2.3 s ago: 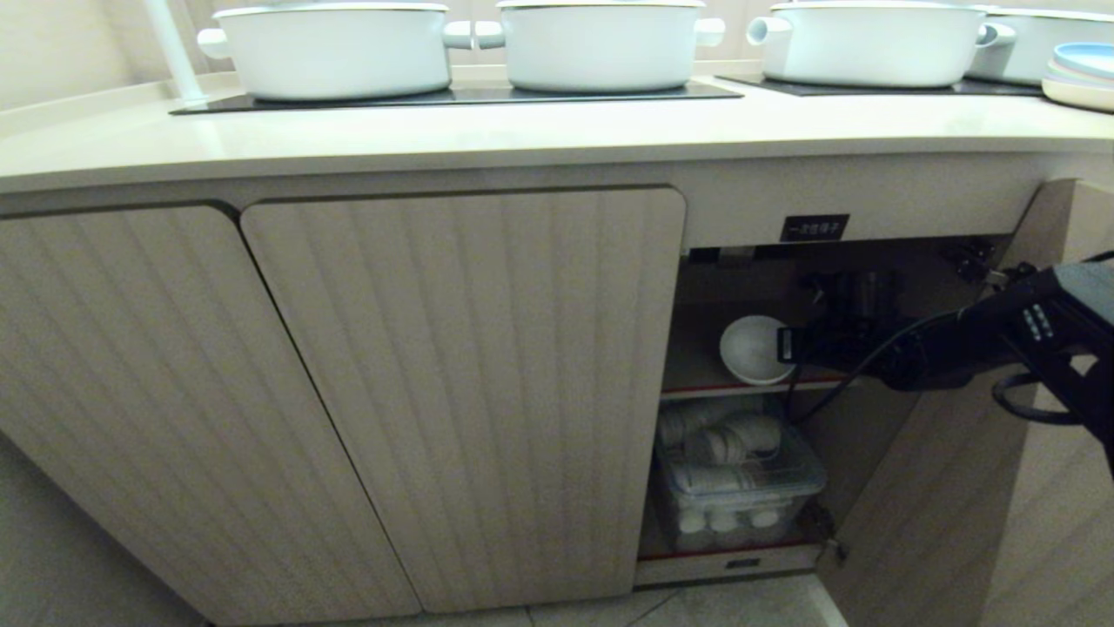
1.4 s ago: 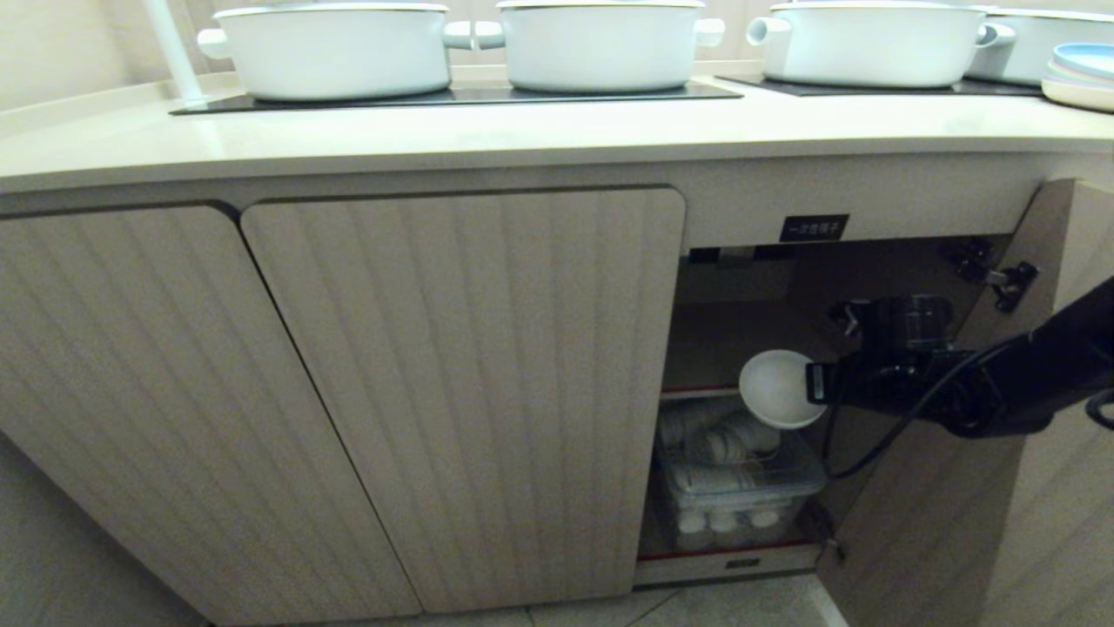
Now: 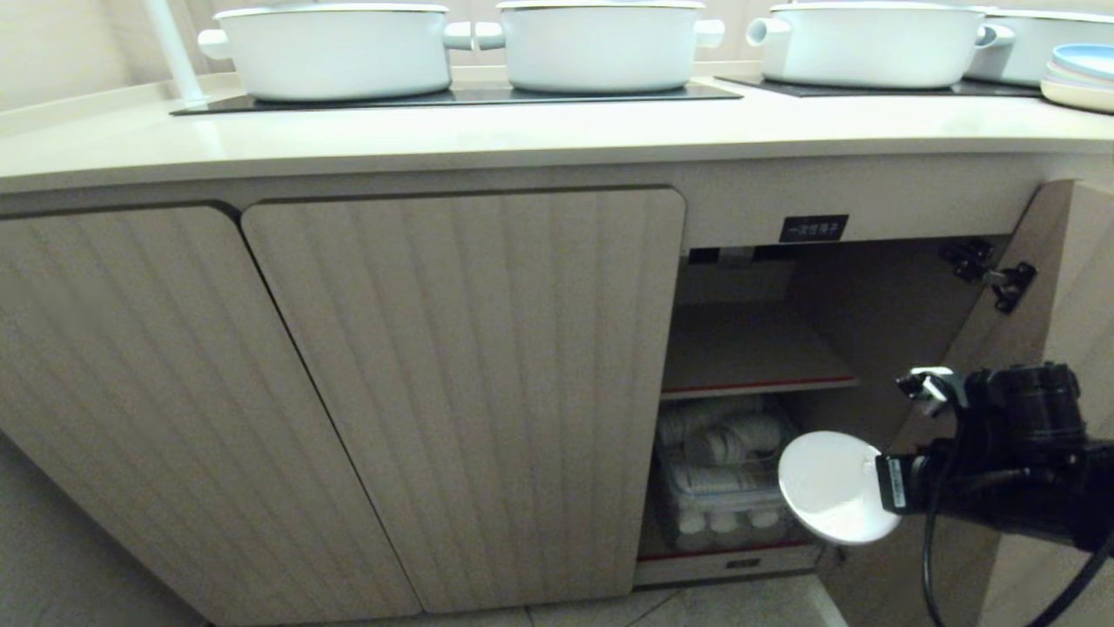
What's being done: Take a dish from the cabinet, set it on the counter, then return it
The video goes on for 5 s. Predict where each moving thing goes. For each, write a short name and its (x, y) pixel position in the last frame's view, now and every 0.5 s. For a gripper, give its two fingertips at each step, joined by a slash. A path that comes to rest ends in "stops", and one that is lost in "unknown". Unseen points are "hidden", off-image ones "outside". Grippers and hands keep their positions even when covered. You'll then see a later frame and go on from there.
small white bowl: (841, 488) (838, 537) (852, 579) (861, 623) (860, 625) (859, 625) hidden (855, 625) hidden hidden hidden
robot's right gripper: (867, 472)/(874, 471) (862, 514)/(870, 513) (881, 555)/(889, 554) (888, 625)/(896, 623) outside outside outside stops

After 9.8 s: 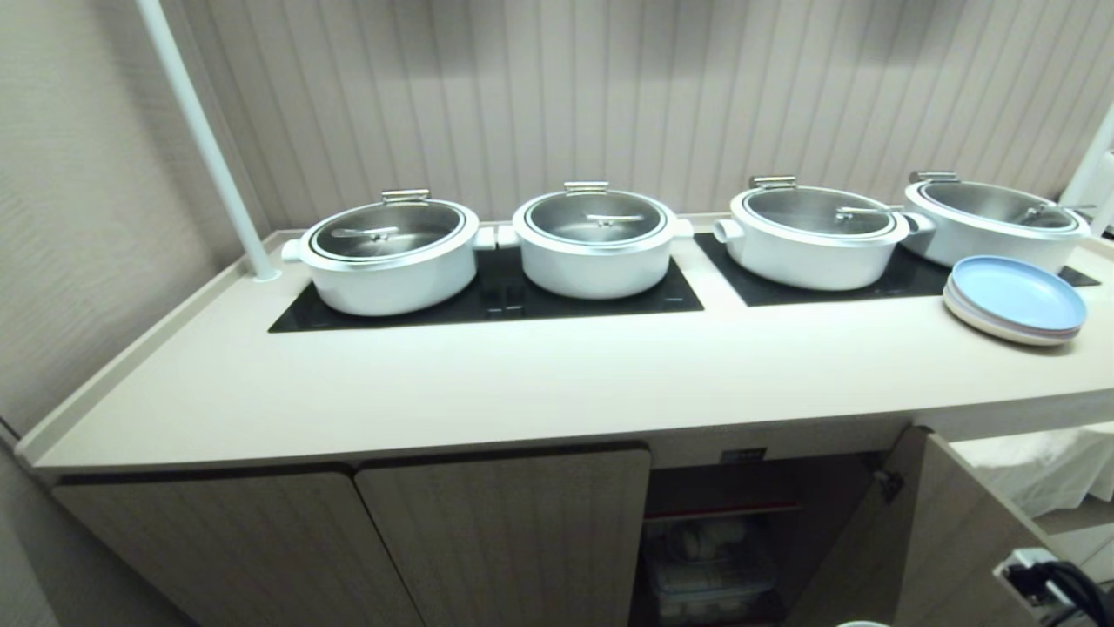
small white bowl: (863, 625) (863, 625) hidden hidden hidden hidden hidden (870, 625) (891, 622) (909, 592) (894, 534)
robot's right gripper: outside outside outside outside outside outside outside outside outside (949, 593)/(960, 595) (940, 528)/(951, 531)

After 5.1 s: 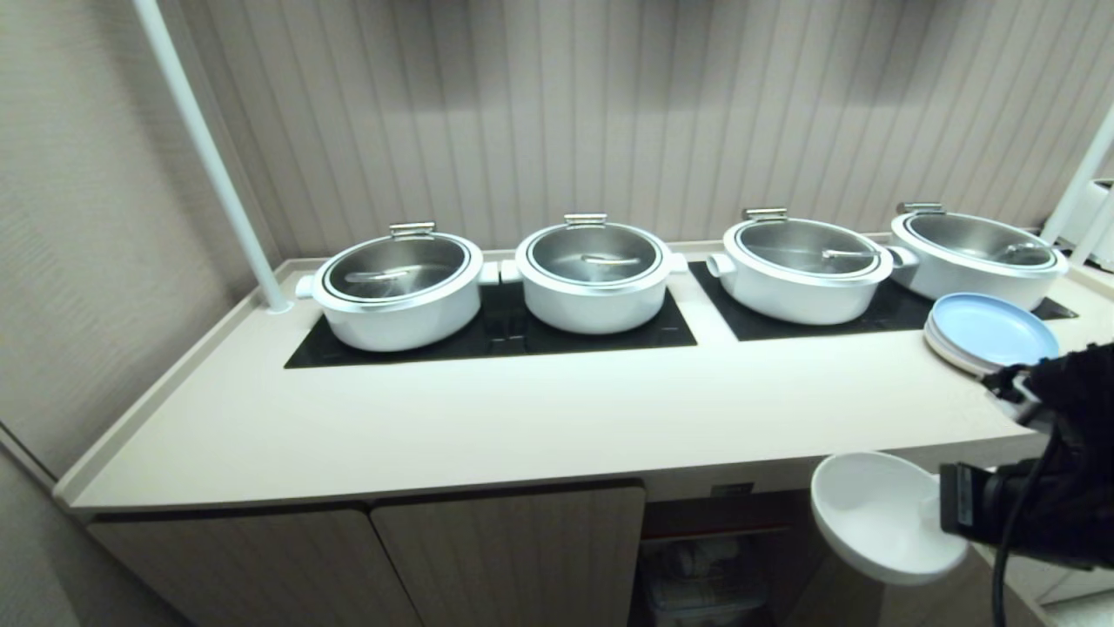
small white bowl: (889, 519) (831, 460) (787, 422) (752, 389) (734, 384) (733, 391) stops
robot's right gripper: (926, 511)/(937, 514) (865, 452)/(874, 454) (810, 424)/(818, 426) (781, 396)/(787, 399) (763, 391)/(769, 395) (764, 403)/(770, 407) (764, 408)/(770, 412) (765, 410)/(770, 413) (755, 400)/(790, 422) (749, 392)/(801, 424) (759, 390)/(825, 421)

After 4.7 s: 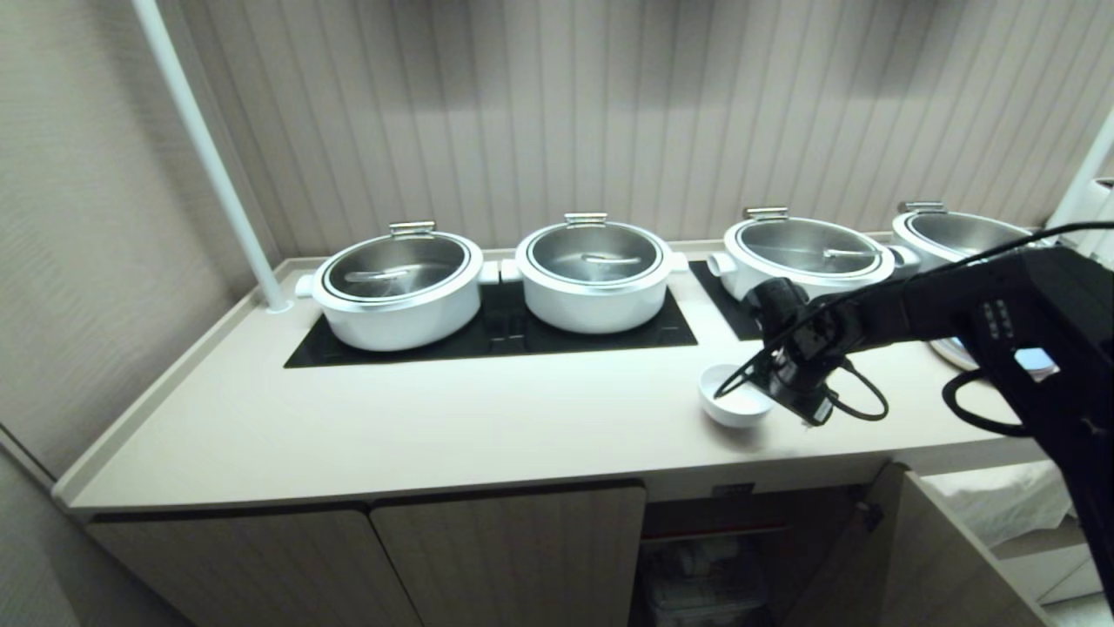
robot's right gripper: (749, 388)/(807, 421) (762, 387)/(833, 417) (772, 377)/(852, 402) (777, 379)/(861, 386) (816, 372)/(848, 372) (846, 379)/(850, 379) (886, 378)/(890, 378) (989, 496)/(994, 495) (1041, 584)/(1045, 584) outside outside

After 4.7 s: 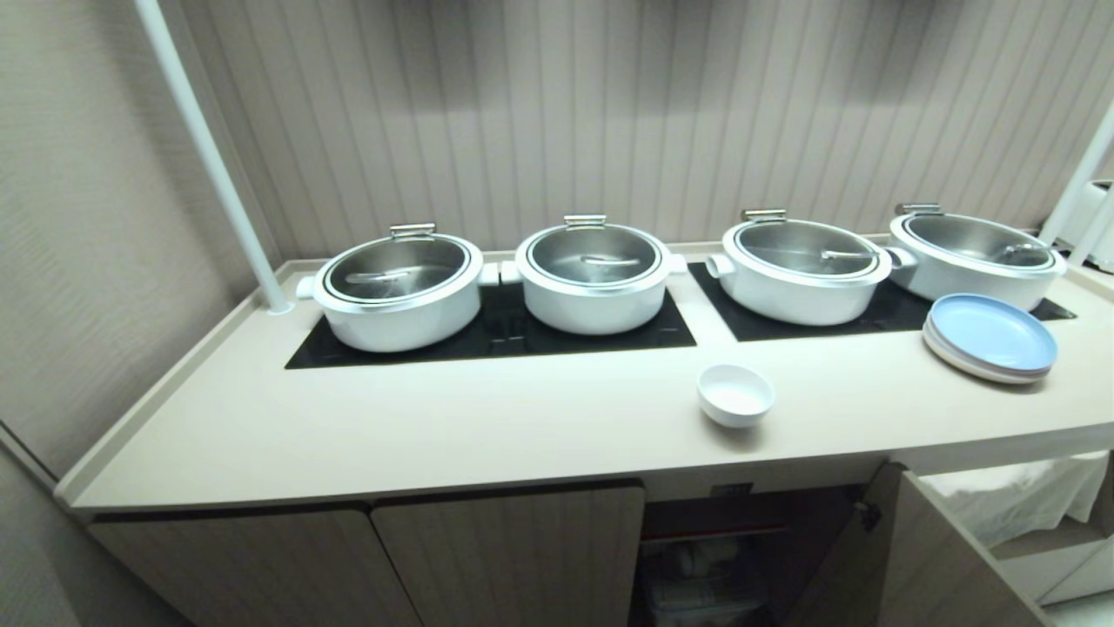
robot's right gripper: outside outside outside outside outside outside outside outside outside outside (1067, 486)/(1072, 486)

